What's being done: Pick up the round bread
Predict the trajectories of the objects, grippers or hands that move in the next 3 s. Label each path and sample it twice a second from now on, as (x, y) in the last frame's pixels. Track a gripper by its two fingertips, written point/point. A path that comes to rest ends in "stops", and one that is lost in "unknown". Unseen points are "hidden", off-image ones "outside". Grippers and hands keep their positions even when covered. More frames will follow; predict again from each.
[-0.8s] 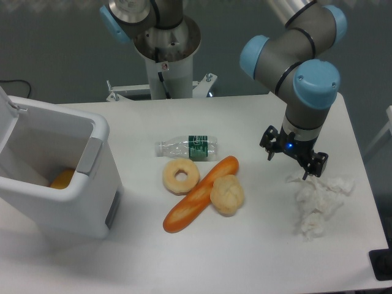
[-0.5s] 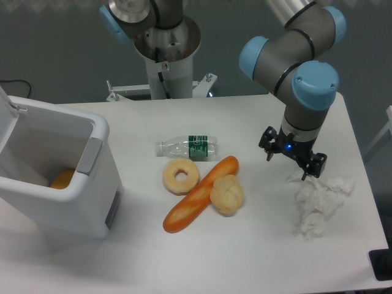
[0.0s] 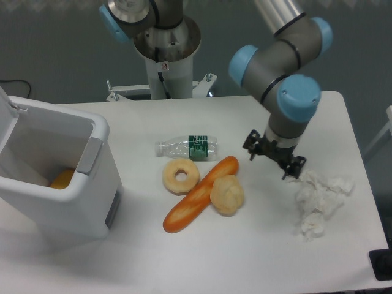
round bread: (227, 195) (227, 195) (228, 195) (231, 197) (238, 198) (261, 198) (293, 198)
gripper: (285, 175)/(255, 158) (255, 183)/(229, 164) (246, 190)/(220, 172) (238, 187)/(223, 175) (234, 181)/(234, 181) (257, 181)/(257, 181) (292, 178)/(292, 178)

